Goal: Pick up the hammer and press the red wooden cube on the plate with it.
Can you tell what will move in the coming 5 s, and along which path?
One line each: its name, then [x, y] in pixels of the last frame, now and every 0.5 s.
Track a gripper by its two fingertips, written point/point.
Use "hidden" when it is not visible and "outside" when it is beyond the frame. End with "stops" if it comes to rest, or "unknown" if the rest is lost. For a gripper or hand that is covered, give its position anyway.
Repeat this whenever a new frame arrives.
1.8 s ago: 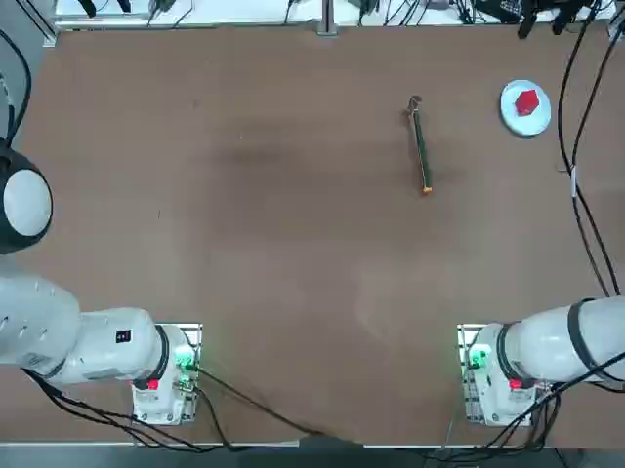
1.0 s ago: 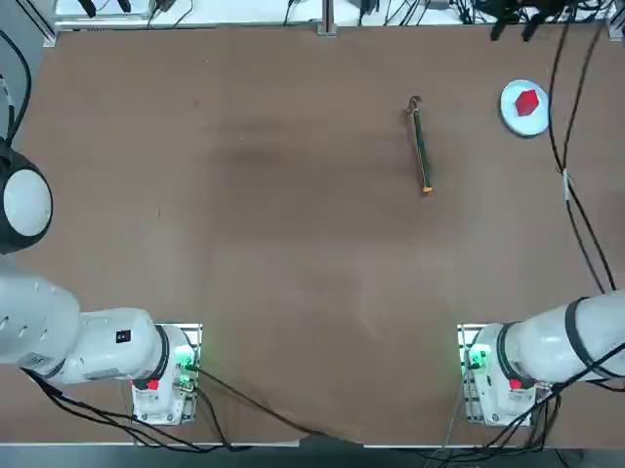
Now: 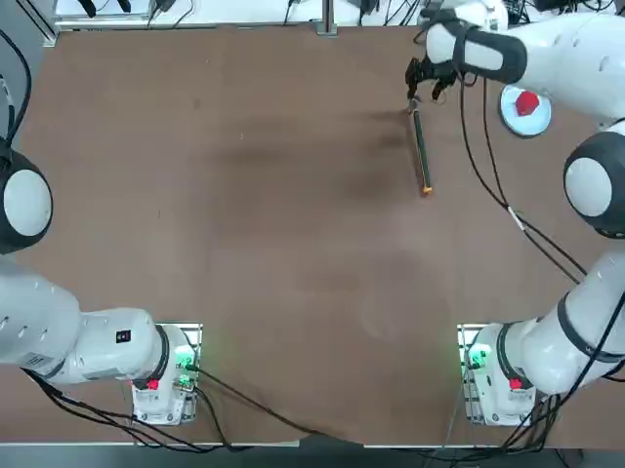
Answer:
green-handled hammer: [420, 143] [420, 143] [420, 143] [420, 143] [425, 135] [461, 109] [516, 100] [547, 112] [545, 109] [543, 109] [542, 115]
right gripper: [410, 97]/[435, 98] [409, 110]/[432, 111] [408, 119]/[429, 120] [408, 125]/[425, 126] [418, 117]/[427, 117] [456, 91]/[465, 92] [507, 83]/[517, 84] [537, 95]/[548, 96] [536, 93]/[547, 94] [537, 93]/[546, 95] [535, 99]/[545, 100]

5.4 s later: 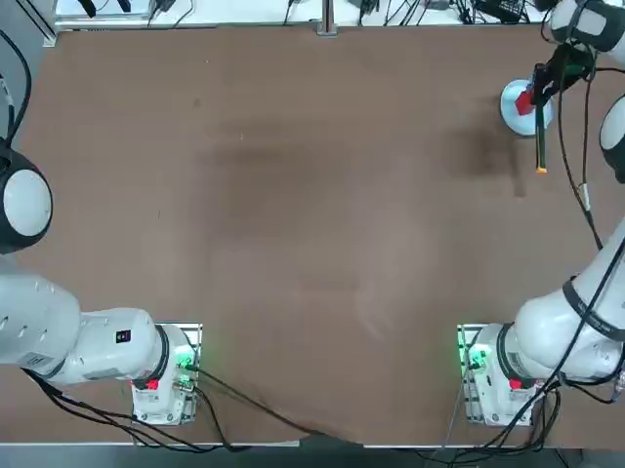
green-handled hammer: [540, 119] [539, 114] [539, 108] [525, 102] [472, 105] [430, 122] [416, 134] [419, 140] stops
right gripper: [533, 103]/[543, 104] [532, 98]/[542, 99] [531, 93]/[541, 94] [517, 86]/[527, 88] [464, 88]/[474, 89] [424, 105]/[433, 106] [411, 117]/[419, 118] [414, 122]/[422, 123] [414, 125]/[425, 125] [413, 115]/[432, 115] [431, 94]/[456, 93]

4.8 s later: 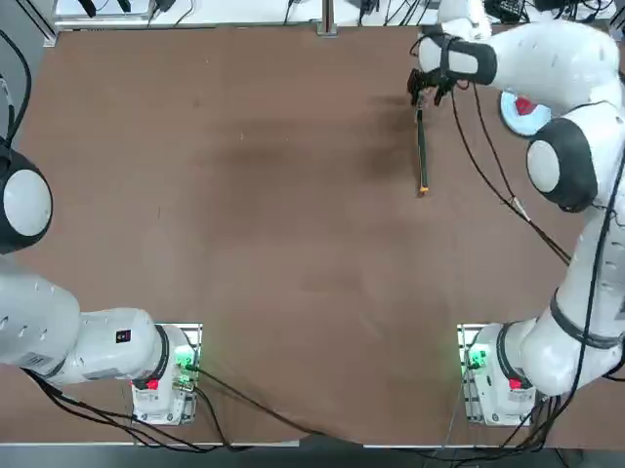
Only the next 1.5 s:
right gripper: [413, 105]/[436, 105] [449, 82]/[476, 82] [484, 59]/[515, 58] [511, 42]/[545, 40]

